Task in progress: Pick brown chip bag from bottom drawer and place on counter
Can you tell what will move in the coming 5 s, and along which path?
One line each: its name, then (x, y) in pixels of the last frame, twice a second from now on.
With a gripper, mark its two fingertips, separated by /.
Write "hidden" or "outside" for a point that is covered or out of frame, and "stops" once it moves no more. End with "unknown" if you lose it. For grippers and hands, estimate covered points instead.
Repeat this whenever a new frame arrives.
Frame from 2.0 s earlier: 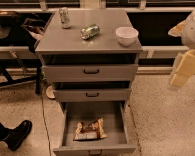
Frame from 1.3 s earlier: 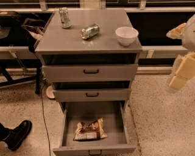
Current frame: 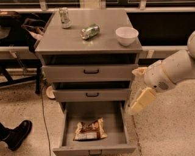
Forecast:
robot gripper: (131, 113)/(132, 72) (130, 114)/(132, 73) (128, 119)/(131, 78) (124, 124)/(127, 86) (120, 126)/(123, 93) (118, 128)/(123, 95) (112, 131)/(122, 99) (108, 131)/(117, 101) (104, 131)/(112, 103) (100, 133)/(109, 106) (98, 136)/(109, 109)

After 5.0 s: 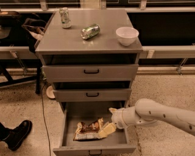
robot gripper: (98, 136)/(109, 109) (95, 136)/(107, 111) (92, 136)/(105, 113) (89, 135)/(103, 114) (87, 135)/(101, 115) (85, 134)/(99, 115) (83, 133)/(98, 116) (82, 133)/(98, 117) (81, 134)/(97, 119) (79, 133)/(94, 118) (77, 131)/(91, 118)

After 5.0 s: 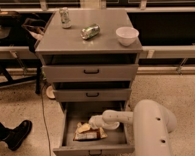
brown chip bag: (90, 131) (90, 131) (90, 131) (90, 132) (89, 133) (88, 133) (88, 132) (87, 128) (86, 123) (86, 116) (86, 111)
robot gripper: (77, 131)/(91, 118) (76, 132)/(89, 119) (75, 135)/(87, 122) (77, 133)/(85, 124) (78, 131)/(82, 126) (79, 130)/(80, 128) (78, 131)/(80, 128) (78, 126)/(80, 124) (78, 122)/(80, 119) (80, 115)/(81, 112) (81, 109)/(82, 106)

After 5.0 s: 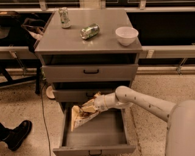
brown chip bag: (86, 111) (85, 108) (85, 107) (84, 103) (81, 97) (77, 91) (73, 85) (70, 77) (67, 69) (69, 60) (68, 50)
robot gripper: (81, 109)/(82, 106) (82, 105)/(83, 102) (82, 104)/(83, 100) (81, 100)/(82, 96) (78, 95)/(79, 91) (73, 89)/(74, 84) (68, 82)/(69, 77) (64, 73)/(65, 68) (60, 63)/(61, 58) (60, 53)/(61, 47) (59, 42)/(60, 36)

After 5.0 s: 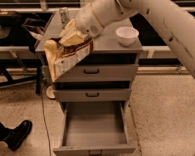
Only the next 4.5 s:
brown chip bag: (68, 50) (66, 34) (66, 27) (66, 25) (67, 24) (66, 23) (66, 22) (64, 22) (63, 21) (62, 23)
robot gripper: (59, 42)/(60, 36) (56, 24)/(57, 18) (56, 16)/(57, 10) (58, 14)/(59, 8) (59, 12)/(60, 7) (59, 12)/(60, 6) (58, 11)/(59, 6) (56, 11)/(57, 5) (55, 10)/(56, 5) (54, 13)/(55, 7)

